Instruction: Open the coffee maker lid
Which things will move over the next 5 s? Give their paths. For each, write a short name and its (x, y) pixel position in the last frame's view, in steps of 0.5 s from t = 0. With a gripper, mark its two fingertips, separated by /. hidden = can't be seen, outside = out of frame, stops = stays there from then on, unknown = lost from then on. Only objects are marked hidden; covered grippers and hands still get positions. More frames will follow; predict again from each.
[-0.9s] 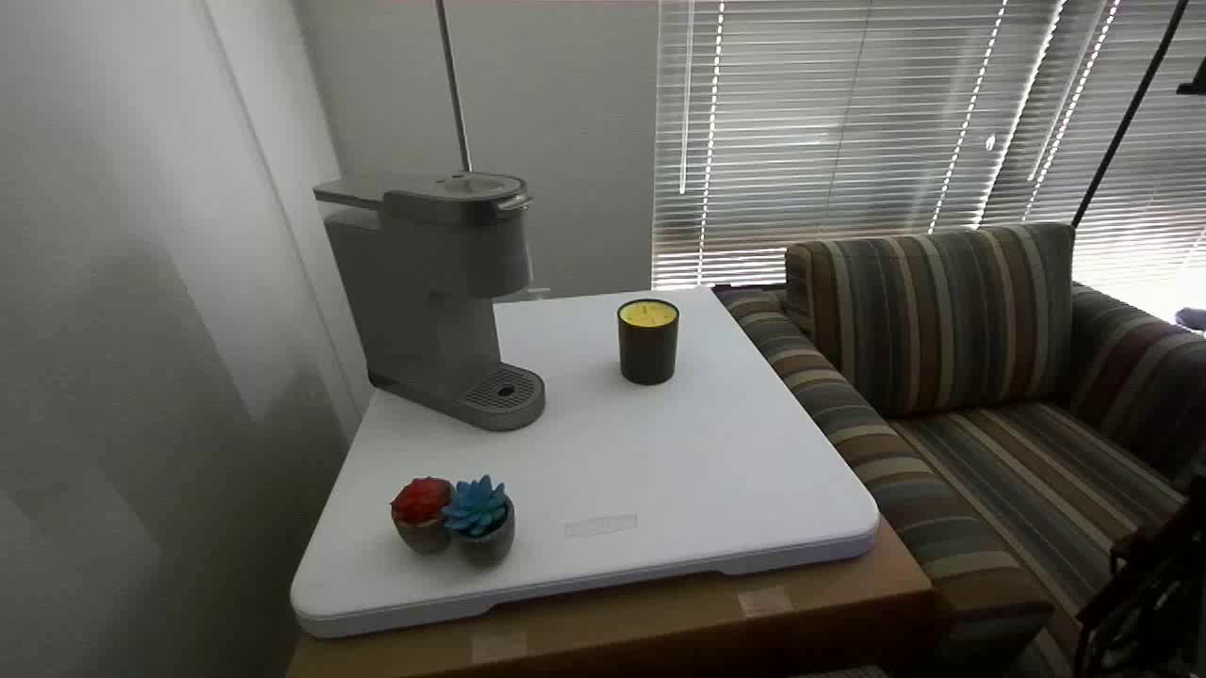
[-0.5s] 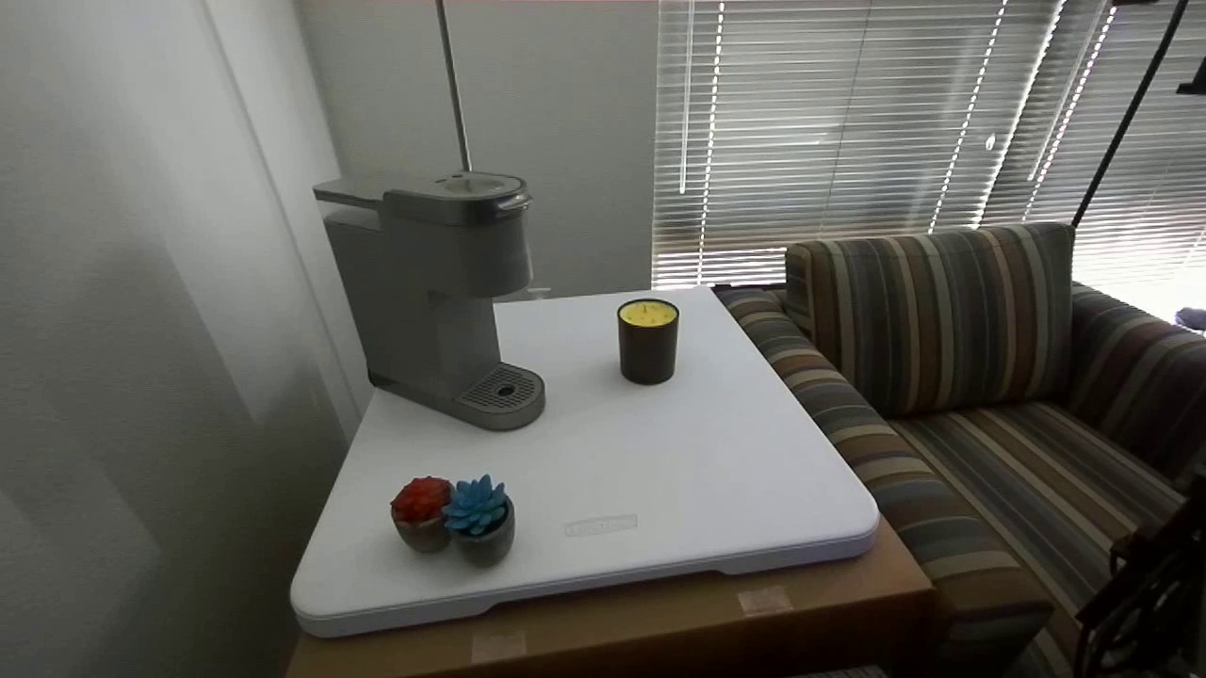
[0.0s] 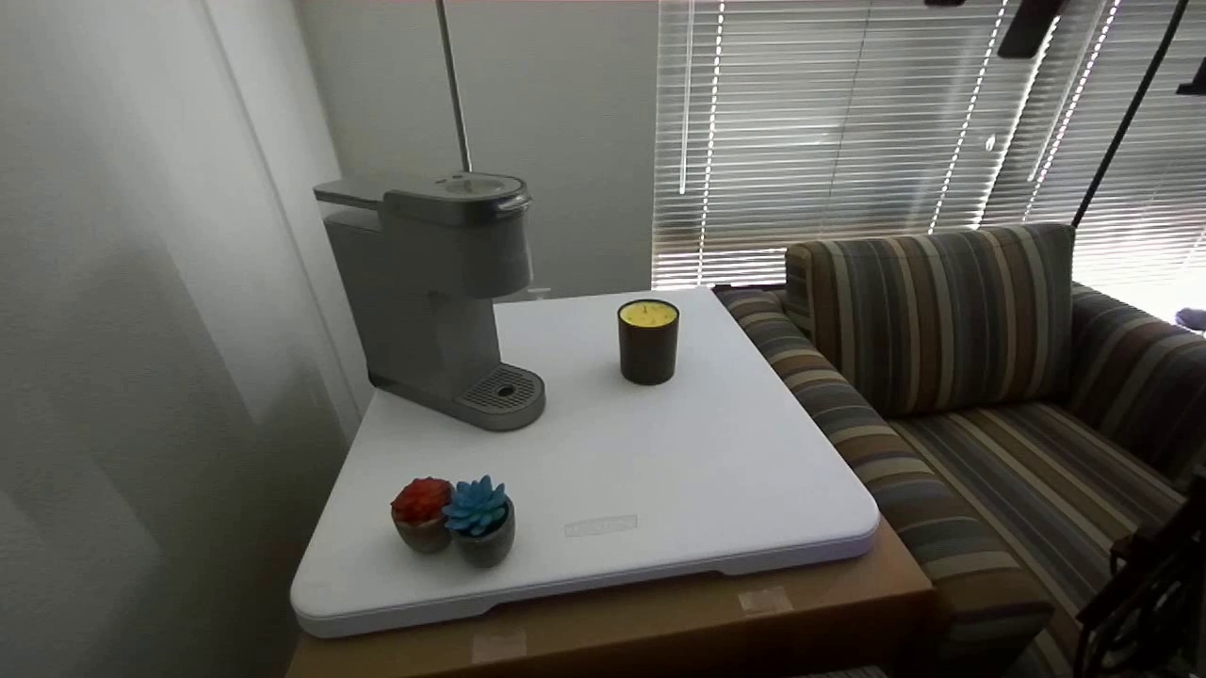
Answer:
gripper: (1007, 52)/(947, 7) (927, 77)/(859, 41) (751, 216)/(679, 198) (728, 217)/(656, 199) (656, 207)/(587, 189) (616, 187)/(549, 166) (638, 163)/(567, 143) (651, 230)/(572, 214) (635, 249)/(564, 234) (583, 255)/(552, 247) (557, 223)/(556, 223)

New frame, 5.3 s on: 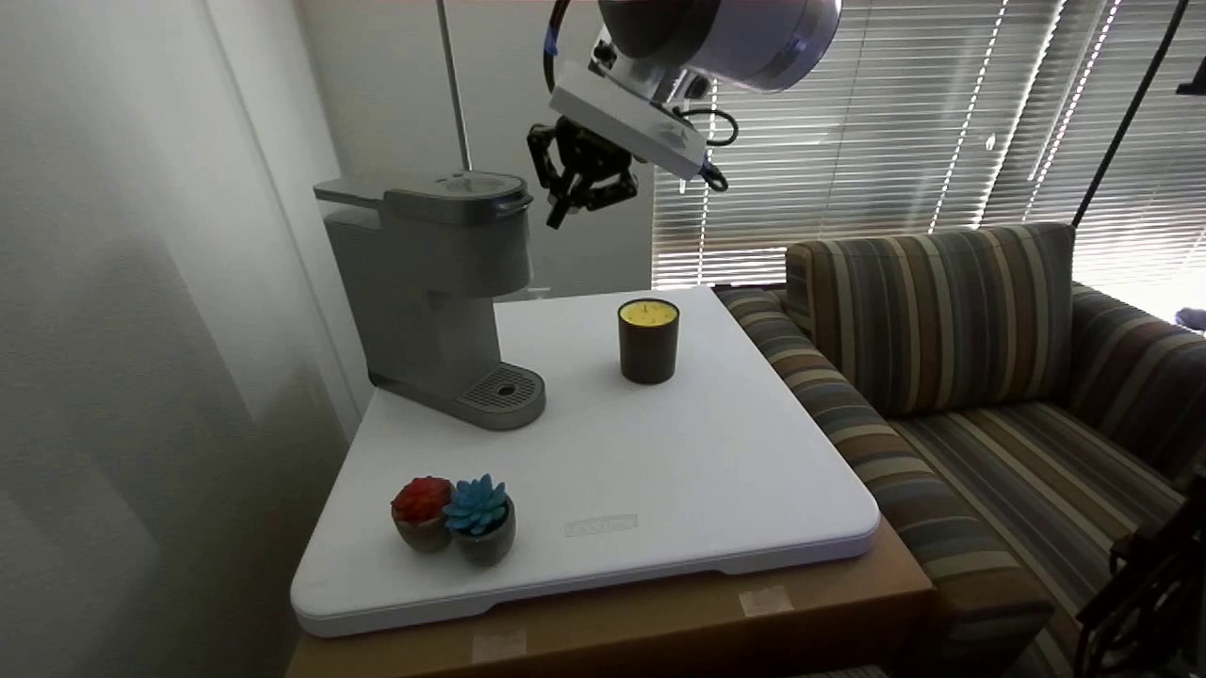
gray coffee maker lid: (458, 196) (458, 196) (454, 186) (449, 176) (446, 167) (444, 158) stops
gripper: (549, 225)/(549, 225) (529, 220)/(528, 220) (527, 213)/(527, 212) (509, 162)/(509, 161) (496, 140)/(495, 140) (473, 100)/(472, 99) (440, 62)/(439, 61) (421, 43)/(421, 42) outside outside outside

